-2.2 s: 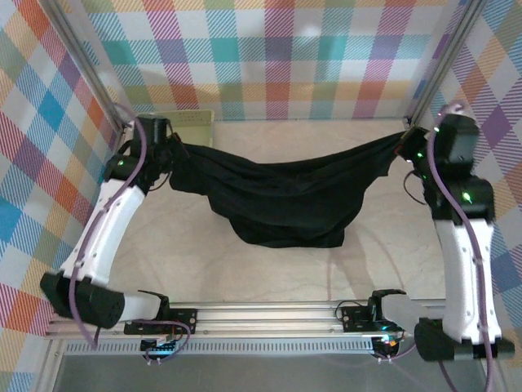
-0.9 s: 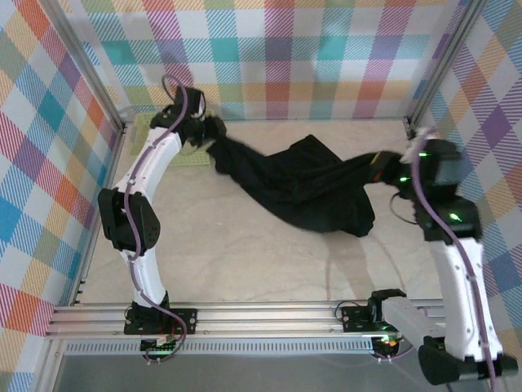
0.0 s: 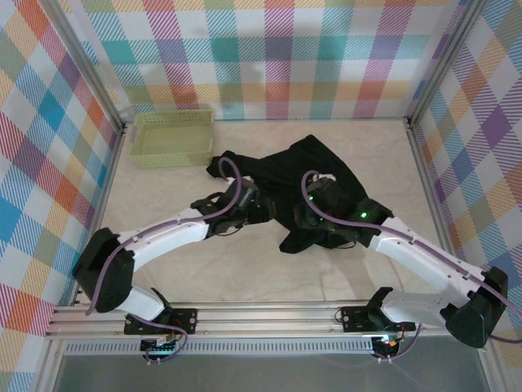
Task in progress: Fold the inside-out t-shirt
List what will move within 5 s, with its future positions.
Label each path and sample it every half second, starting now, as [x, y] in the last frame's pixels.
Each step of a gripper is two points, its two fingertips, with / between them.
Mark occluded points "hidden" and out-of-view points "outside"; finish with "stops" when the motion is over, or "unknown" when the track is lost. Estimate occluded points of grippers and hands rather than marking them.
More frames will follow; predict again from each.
black t-shirt: [300, 191] [300, 191] [287, 196] [283, 197] [277, 198] [276, 198] [274, 198] [269, 198] [268, 198] [278, 201] [289, 204]
robot's left gripper: [246, 212]/[269, 209] [301, 213]/[325, 218] [262, 219]/[263, 219] [244, 218]/[245, 218] [216, 214]/[217, 214] [216, 218]/[217, 218] [207, 211]/[208, 211] [197, 207]/[198, 207] [206, 220]/[207, 219] [206, 98]/[207, 98] [210, 162]/[215, 161]
robot's right gripper: [303, 211]/[325, 209] [368, 206]/[390, 221] [343, 216]/[363, 226] [319, 238]/[338, 241] [327, 242]/[344, 245] [301, 237]/[330, 240] [320, 242]/[340, 244] [339, 229]/[353, 232] [342, 228]/[342, 228] [419, 83]/[420, 83] [403, 122]/[403, 122]

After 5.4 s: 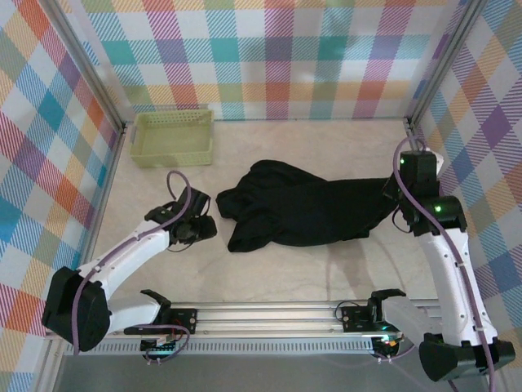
black t-shirt: [297, 207] [296, 207] [294, 208] [293, 208] [292, 216] [292, 217] [292, 213] [291, 201] [282, 208] [281, 211] [276, 211]
robot's left gripper: [197, 233]/[210, 229] [229, 224]/[251, 225] [252, 221]/[263, 224] [259, 228]/[260, 228] [252, 249]/[270, 260] [221, 228]/[243, 226] [235, 206]/[236, 206] [203, 180]/[204, 180] [212, 188]/[213, 188] [201, 197]/[212, 195] [175, 222]/[194, 214]
robot's right gripper: [404, 181]/[405, 181] [399, 199]/[400, 200] [400, 200]/[401, 200] [400, 201]/[401, 201] [402, 201]/[403, 201] [402, 202]/[403, 202] [403, 202]/[404, 203] [408, 207]/[408, 207] [393, 204]/[396, 205] [311, 204]/[334, 205] [259, 244]/[276, 243]

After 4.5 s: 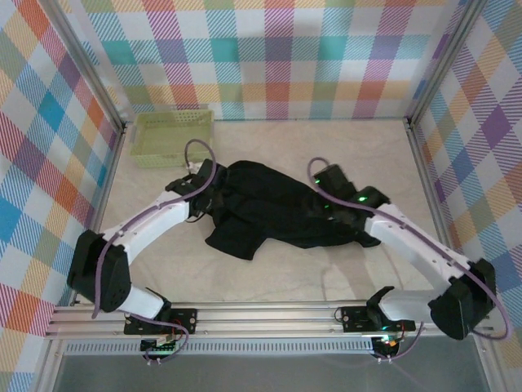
black t-shirt: [281, 211] [276, 211] [277, 210] [289, 212] [297, 213] [296, 213] [296, 213] [295, 214] [295, 214] [297, 212] [301, 211]
robot's left gripper: [200, 197]/[211, 195] [175, 222]/[194, 214] [185, 225]/[205, 217] [206, 232]/[226, 227] [234, 217]/[239, 216] [237, 182]/[237, 182] [224, 179]/[234, 179] [234, 237]/[252, 238] [250, 247]/[260, 247] [248, 239]/[248, 239] [225, 229]/[225, 229]
robot's right gripper: [309, 205]/[333, 206] [259, 244]/[276, 243] [264, 235]/[267, 235] [297, 240]/[298, 240] [300, 241]/[301, 241] [304, 241]/[304, 241] [306, 243]/[307, 243] [305, 242]/[305, 243] [304, 242]/[305, 242] [300, 244]/[306, 244] [333, 201]/[351, 206]

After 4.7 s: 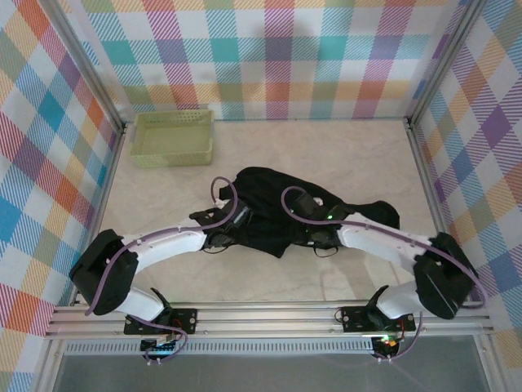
black t-shirt: [298, 212] [303, 211] [300, 216] [298, 217] [296, 216] [294, 206] [290, 196] [289, 194] [294, 203] [291, 208] [282, 208]
robot's left gripper: [237, 233]/[237, 233] [234, 211]/[234, 211] [276, 162]/[277, 162] [254, 174]/[260, 174] [265, 229]/[282, 232] [250, 210]/[257, 212] [232, 185]/[255, 192] [214, 218]/[237, 222] [212, 198]/[213, 199] [194, 181]/[196, 181] [195, 191]/[219, 191]
robot's right gripper: [299, 233]/[313, 233] [342, 213]/[359, 219] [284, 246]/[303, 247] [326, 196]/[344, 203] [331, 182]/[349, 188] [344, 204]/[346, 205] [349, 213]/[365, 221] [338, 222]/[351, 229] [367, 204]/[367, 204] [378, 182]/[379, 182] [354, 176]/[369, 184]

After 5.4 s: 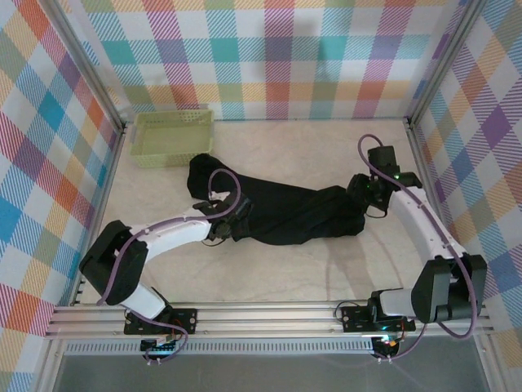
black t-shirt: [276, 206] [276, 206] [276, 206] [276, 206] [276, 206] [275, 206] [280, 202] [284, 197] [275, 204] [277, 210] [276, 212]
robot's left gripper: [215, 227]/[239, 224] [222, 230]/[244, 224] [226, 231]/[245, 225] [229, 236]/[243, 233] [229, 238]/[244, 236] [233, 237]/[236, 237] [226, 226]/[227, 226] [193, 161]/[193, 161] [189, 201]/[189, 201] [187, 212]/[188, 212] [187, 214]/[187, 214]
robot's right gripper: [355, 190]/[374, 198] [351, 199]/[371, 209] [349, 201]/[369, 211] [348, 201]/[368, 212] [348, 202]/[368, 212] [354, 211]/[363, 215] [363, 201]/[364, 201] [382, 154]/[383, 154] [355, 226]/[356, 226] [330, 246]/[347, 251] [336, 204]/[349, 209]

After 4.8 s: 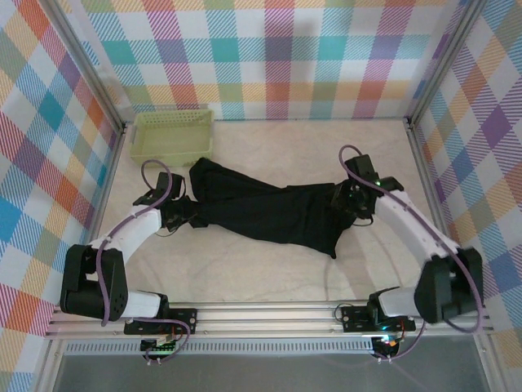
black t-shirt: [276, 212] [276, 212] [281, 202] [278, 206] [276, 211] [276, 211] [276, 211] [276, 211] [278, 208] [283, 204] [281, 203]
robot's left gripper: [187, 215]/[187, 215] [187, 214]/[187, 214] [192, 181]/[192, 181] [188, 202]/[188, 202] [186, 227]/[186, 227] [185, 220]/[185, 220] [186, 220]/[186, 220] [186, 220]/[186, 220] [186, 218]/[186, 218] [190, 210]/[190, 210] [189, 207]/[189, 207]
robot's right gripper: [338, 202]/[352, 208] [336, 210]/[341, 212] [367, 173]/[368, 173] [362, 214]/[363, 214] [345, 240]/[361, 248] [353, 209]/[363, 214] [346, 215]/[357, 221] [342, 220]/[351, 225] [362, 218]/[362, 219] [392, 205]/[392, 206] [390, 185]/[391, 185]

